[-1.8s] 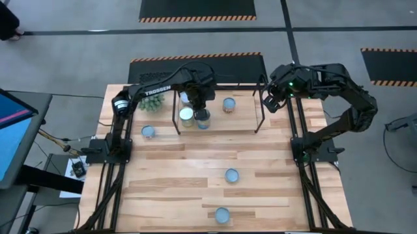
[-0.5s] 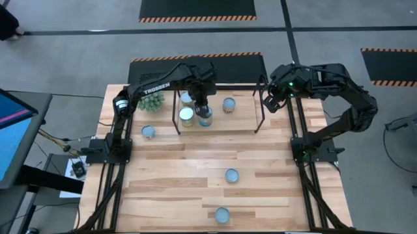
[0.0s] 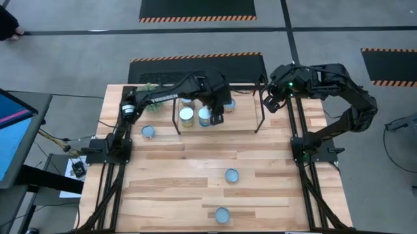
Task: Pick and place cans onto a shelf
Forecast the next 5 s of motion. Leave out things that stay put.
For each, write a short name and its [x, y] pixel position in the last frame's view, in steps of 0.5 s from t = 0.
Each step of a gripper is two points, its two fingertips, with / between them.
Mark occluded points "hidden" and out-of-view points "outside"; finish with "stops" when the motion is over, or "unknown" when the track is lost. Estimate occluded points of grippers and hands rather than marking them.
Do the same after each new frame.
robot's left gripper: [223, 109]/[223, 112] [216, 107]/[217, 111] [212, 108]/[213, 112] [213, 104]/[214, 108] [180, 116]/[181, 120] [154, 131]/[156, 134] [148, 133]/[150, 136] [148, 132]/[151, 135] [148, 133]/[152, 137] [148, 133]/[152, 138] [155, 136]/[157, 138]

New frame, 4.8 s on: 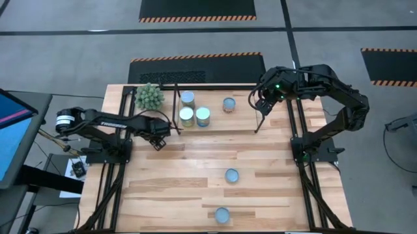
short can with blue-grey lid: hidden hidden hidden [201, 114] [229, 111] [234, 119] [232, 122] stops
robot's left gripper: [151, 133]/[155, 138] [155, 144]/[156, 144] [162, 152]/[162, 152] [202, 115]/[202, 115] [229, 117]/[229, 117] [233, 124]/[233, 124] [231, 126]/[231, 126] [231, 124]/[231, 126] [231, 120]/[231, 123] [222, 121]/[223, 124] [223, 121]/[223, 124]
robot's right gripper: [261, 94]/[263, 92] [261, 95]/[263, 93] [261, 95]/[263, 93] [263, 94]/[266, 92] [273, 95]/[275, 93] stops

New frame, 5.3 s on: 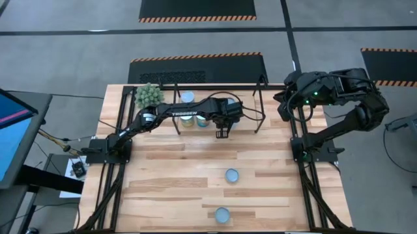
robot's left gripper: [225, 120]/[225, 123] [230, 116]/[230, 118] [221, 130]/[221, 132] [226, 130]/[226, 132] [226, 123]/[226, 126] [232, 119]/[233, 122] [206, 113]/[206, 116] [161, 89]/[162, 92] [155, 95]/[157, 97] [161, 93]/[163, 96] [164, 91]/[166, 93]
robot's right gripper: [273, 98]/[275, 96] [273, 98]/[275, 96] [273, 98]/[275, 95] [273, 98]/[275, 96] [273, 98]/[275, 96] [273, 99]/[275, 96] [272, 97]/[274, 95] [246, 100]/[248, 98] [235, 111]/[236, 109] [235, 119]/[236, 116] [236, 119]/[236, 116]

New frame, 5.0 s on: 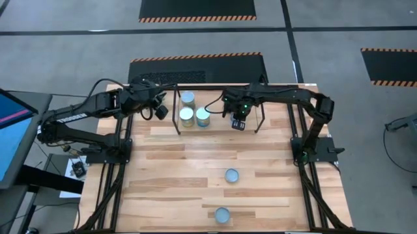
short can with blue-grey lid: [236, 119] [236, 118] [236, 117] hidden hidden hidden [244, 105] stops
robot's right gripper: [236, 119]/[236, 116] [233, 118]/[234, 116] [236, 120]/[237, 118] [243, 114]/[243, 112] [243, 106]/[244, 104] [242, 105]/[243, 103] [243, 102]/[244, 100] [233, 142]/[233, 140] [231, 168]/[232, 165] [232, 172]/[235, 164] [230, 175]/[234, 167]

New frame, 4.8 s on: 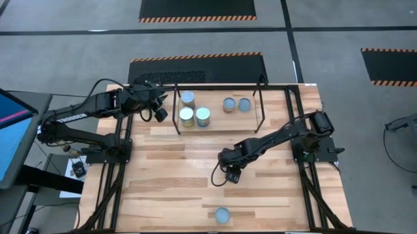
robot's right gripper: [231, 173]/[235, 165] [229, 172]/[231, 168] [235, 142]/[235, 142] [247, 109]/[247, 109] [245, 113]/[245, 113] [243, 114]/[243, 114] [243, 115]/[243, 112] [241, 113]/[242, 109] [241, 117]/[242, 113] [242, 118]/[243, 114] [246, 119]/[247, 116]

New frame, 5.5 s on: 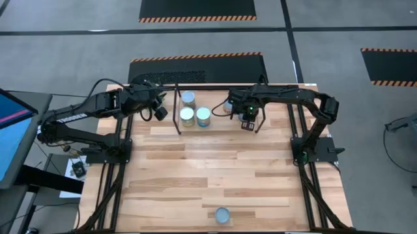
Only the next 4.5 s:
robot's right gripper: [249, 119]/[250, 115] [247, 115]/[248, 111] [238, 107]/[239, 103] [237, 110]/[238, 107] [235, 108]/[236, 105] [236, 108]/[237, 105] [234, 150]/[234, 146] [226, 191]/[229, 187] [218, 205]/[222, 197] [218, 209]/[221, 199]

